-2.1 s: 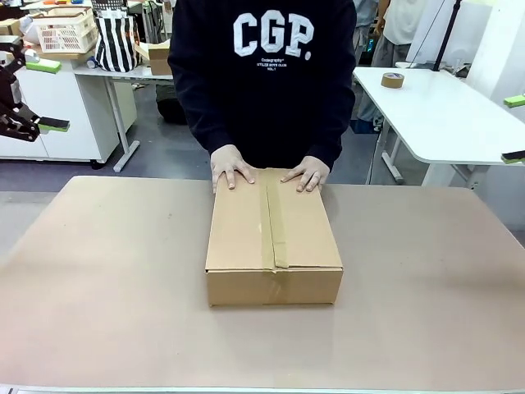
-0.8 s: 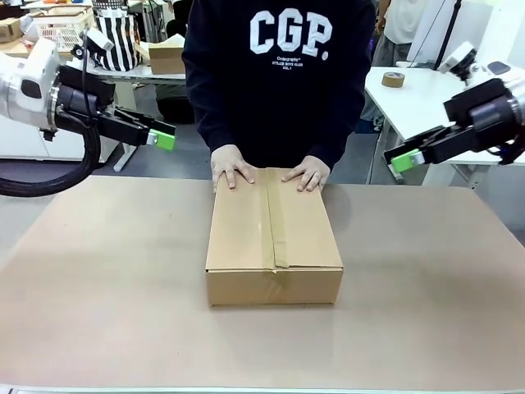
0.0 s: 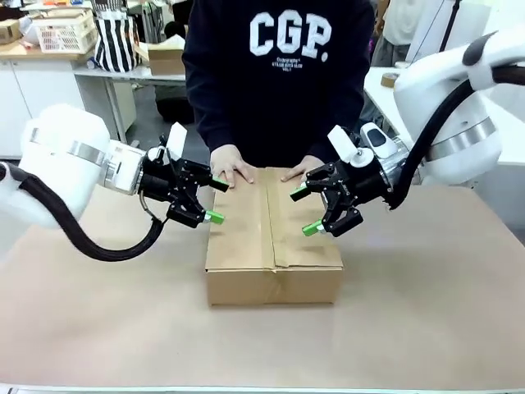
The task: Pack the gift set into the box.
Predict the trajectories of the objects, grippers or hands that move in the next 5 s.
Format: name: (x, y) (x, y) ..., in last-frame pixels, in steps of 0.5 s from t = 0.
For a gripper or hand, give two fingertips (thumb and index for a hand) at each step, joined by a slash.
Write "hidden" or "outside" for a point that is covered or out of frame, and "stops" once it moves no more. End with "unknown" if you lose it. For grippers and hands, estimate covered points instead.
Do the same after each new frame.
brown packing tape roll: (392, 80) (392, 80) (392, 80) (392, 80) (392, 80) (392, 80) (392, 80) (392, 80) (392, 80) (392, 80) (404, 55)
hand on the left: (252, 181)/(231, 187) (252, 181)/(231, 187) (252, 182)/(231, 187) (251, 182)/(231, 187) (251, 182)/(231, 187) (251, 183)/(231, 187) (259, 175)/(245, 181) (272, 162)/(266, 170) outside outside (336, 144)/(331, 154)
hand on the right: (281, 180)/(299, 190) (281, 180)/(299, 190) (281, 180)/(299, 190) (281, 180)/(299, 190) (281, 181)/(299, 190) (281, 181)/(299, 190) (294, 175)/(307, 184) (314, 167)/(320, 173) outside (385, 82)/(394, 76) (400, 43)/(405, 56)
robot's left gripper: (224, 220)/(229, 189) (231, 219)/(235, 188) (246, 222)/(246, 193) (247, 232)/(247, 202) stops
robot's right gripper: (293, 201)/(304, 232) (293, 205)/(303, 234) (297, 214)/(305, 239) (293, 213)/(299, 236) stops

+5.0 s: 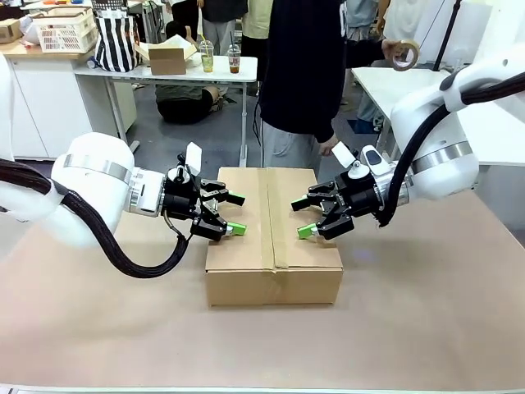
brown packing tape roll: (404, 55) (351, 45) (303, 53) (336, 62) (319, 63) (305, 57) (290, 78) (278, 126) (275, 145) (276, 164) (276, 182)
hand on the left: (336, 144)/(331, 154) (340, 45)/(354, 67) (294, 38)/(302, 46) (309, 48)/(317, 62) (294, 60)/(306, 83) (288, 53)/(298, 68) (283, 76)/(290, 85) (280, 132)/(288, 145) (283, 172)/(291, 184) (284, 222)/(289, 235) (284, 273)/(287, 285)
hand on the right: (400, 43)/(405, 56) (342, 39)/(345, 53) (316, 45)/(311, 56) (355, 67)/(340, 74) (335, 51)/(329, 59) (321, 50)/(314, 49) (303, 66)/(299, 68) (279, 98)/(286, 116) (270, 125)/(283, 142) (272, 150)/(286, 164) (273, 175)/(289, 186)

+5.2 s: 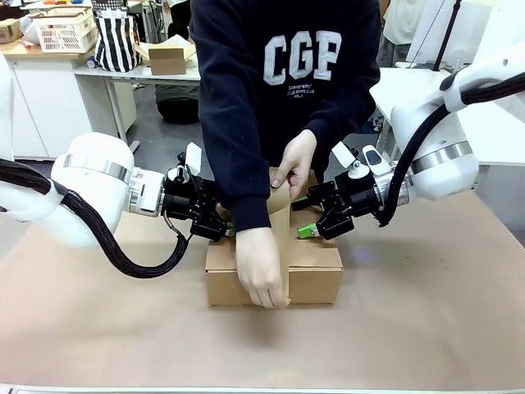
brown packing tape roll: (276, 190) (279, 184) (281, 179) (281, 173) (279, 159) (276, 149) (273, 141) (271, 138) (269, 145) (268, 151) (267, 157)
hand on the left: (285, 293)/(286, 305) (286, 256)/(287, 274) (287, 219)/(288, 243) (289, 173)/(289, 216) (287, 160)/(285, 204) (286, 151)/(282, 188) (281, 153)/(279, 178) (277, 153)/(276, 172) (275, 151)/(274, 172) (273, 149)/(271, 172) (270, 152)/(271, 176)
hand on the right: (274, 185)/(290, 195) (277, 179)/(291, 189) (280, 174)/(291, 184) (281, 167)/(290, 178) (276, 151)/(286, 163) (273, 141)/(284, 151) (270, 133)/(280, 143) (267, 130)/(277, 140) (267, 133)/(277, 145) (267, 137)/(277, 150) (266, 144)/(275, 156)

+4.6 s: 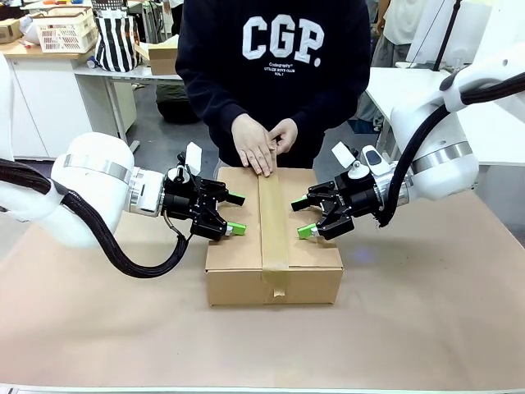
brown packing tape roll: (267, 153) (267, 158) (267, 160) (267, 162) (267, 162) (267, 160) (273, 156) (289, 154) (329, 170) (325, 177) (327, 189)
hand on the left: (272, 149)/(271, 172) (270, 153)/(271, 177) (280, 187)/(278, 205) (274, 177)/(272, 196) (264, 160)/(268, 180) (259, 159)/(268, 180) (259, 162)/(269, 181) (269, 149)/(270, 162) (208, 171)/(202, 181) outside outside
hand on the right: (267, 138)/(276, 151) (266, 145)/(275, 158) (262, 147)/(276, 158) (262, 149)/(276, 159) (261, 150)/(275, 159) (261, 149)/(275, 158) (268, 143)/(281, 153) (280, 139)/(293, 149) (320, 163)/(328, 170) (316, 171)/(326, 179) (319, 181)/(328, 187)

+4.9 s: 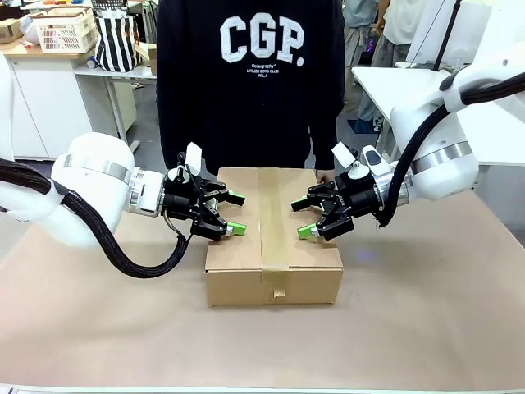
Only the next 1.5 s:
robot's left gripper: (246, 231)/(246, 201) (242, 216)/(239, 194) (204, 184)/(202, 186) (118, 156)/(119, 180)
robot's right gripper: (292, 210)/(298, 233) (297, 199)/(304, 216) (376, 182)/(381, 171) (464, 208)/(474, 182)

